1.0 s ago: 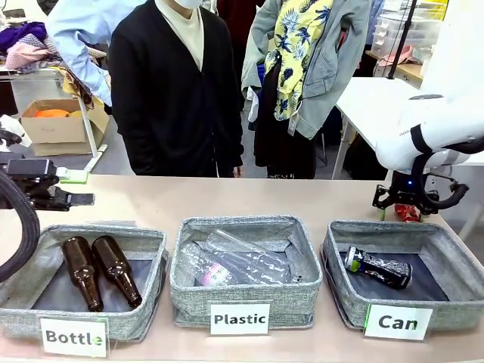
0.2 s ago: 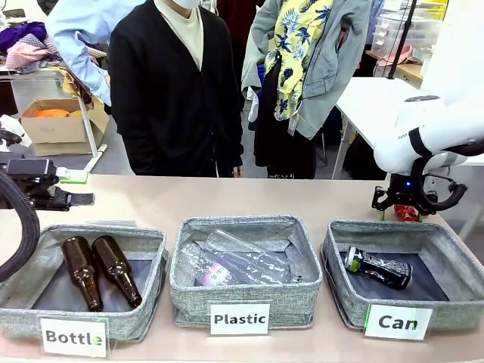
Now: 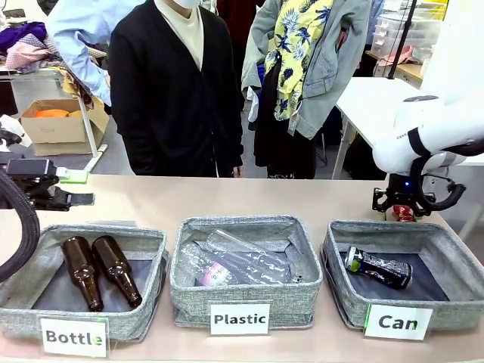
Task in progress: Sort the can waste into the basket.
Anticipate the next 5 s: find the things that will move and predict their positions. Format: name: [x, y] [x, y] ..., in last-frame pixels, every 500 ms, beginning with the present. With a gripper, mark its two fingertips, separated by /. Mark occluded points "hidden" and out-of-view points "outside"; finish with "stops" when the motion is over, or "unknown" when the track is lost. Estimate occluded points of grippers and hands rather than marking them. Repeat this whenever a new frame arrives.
red soda can: [405, 215] [400, 213] [401, 208] [418, 190] [427, 206] [419, 221] [423, 241] [422, 264] [419, 287] [417, 296] [417, 296]
robot's right gripper: [400, 226]/[398, 226] [403, 227]/[391, 225] [396, 227]/[396, 227] [414, 204]/[414, 204] [429, 216]/[429, 216] [417, 242]/[417, 242] [422, 246]/[427, 270] [424, 244]/[430, 272] [420, 247]/[418, 268] [398, 223]/[390, 206] [369, 197]/[369, 163]

